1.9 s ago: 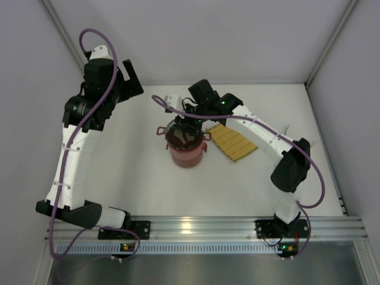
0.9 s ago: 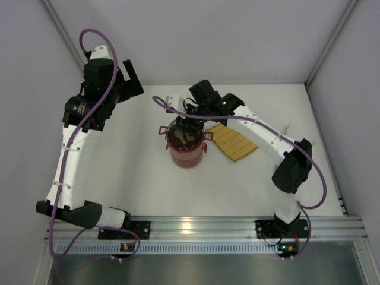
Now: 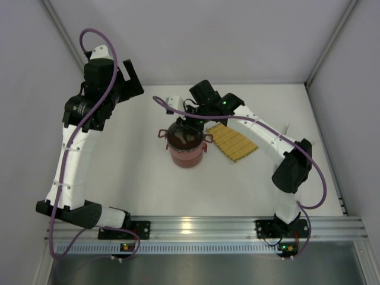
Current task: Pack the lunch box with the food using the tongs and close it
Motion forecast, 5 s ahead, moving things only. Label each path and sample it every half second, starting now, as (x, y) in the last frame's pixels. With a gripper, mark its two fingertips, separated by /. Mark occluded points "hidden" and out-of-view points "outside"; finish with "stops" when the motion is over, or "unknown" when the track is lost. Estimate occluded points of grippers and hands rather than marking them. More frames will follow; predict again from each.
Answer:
robot's left gripper: (113, 92)/(138, 84) (113, 92)/(138, 84) (114, 92)/(138, 84) (114, 92)/(139, 84) (115, 92)/(139, 84) (115, 92)/(139, 84) (116, 92)/(140, 84) (121, 103)/(144, 95) (131, 136)/(149, 128) (141, 132)/(152, 126) (148, 129)/(152, 127)
robot's right gripper: (185, 133)/(186, 128) (185, 133)/(185, 129) (185, 134)/(186, 128) (185, 136)/(187, 126) (184, 139)/(187, 127) (184, 139)/(187, 126) (183, 141)/(188, 122) (191, 125)/(203, 106) (222, 129)/(228, 127) (221, 131)/(221, 131) (212, 137)/(213, 137)

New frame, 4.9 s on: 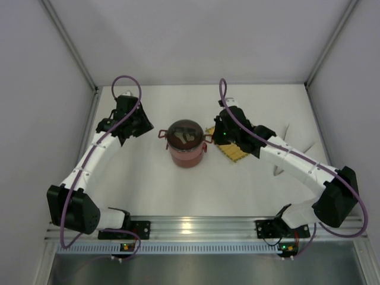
robot's left gripper: (146, 130)/(152, 127) (152, 131)/(155, 130) (159, 134)/(161, 132) (160, 135)/(163, 134) (160, 138)/(162, 137) (161, 139)/(163, 138) (161, 142)/(163, 142) (162, 145)/(163, 145) (164, 147)/(165, 147) (158, 147)/(163, 145) (148, 150)/(154, 147)
robot's right gripper: (213, 136)/(213, 136) (212, 138)/(212, 138) (210, 139)/(211, 139) (207, 138)/(207, 138) (206, 137)/(206, 137) (206, 136)/(206, 136) (205, 135)/(206, 135) (204, 142)/(205, 142) (204, 142)/(204, 142) (204, 145)/(205, 145) (205, 146)/(205, 146)

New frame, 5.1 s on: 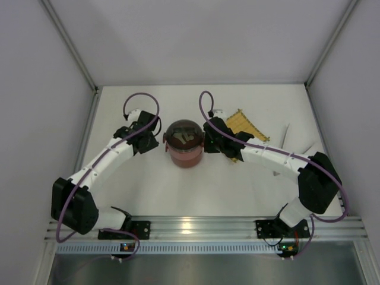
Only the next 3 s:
robot's left gripper: (146, 148)/(152, 145) (149, 131)/(156, 127) (159, 132)/(166, 129) (161, 133)/(168, 130) (158, 134)/(167, 130) (144, 115)/(166, 108) (143, 78)/(168, 74)
robot's right gripper: (205, 146)/(206, 146) (205, 146)/(206, 146) (205, 146)/(205, 146) (205, 147)/(205, 147) (208, 143)/(216, 142) (221, 126)/(245, 126) (239, 87)/(268, 85)

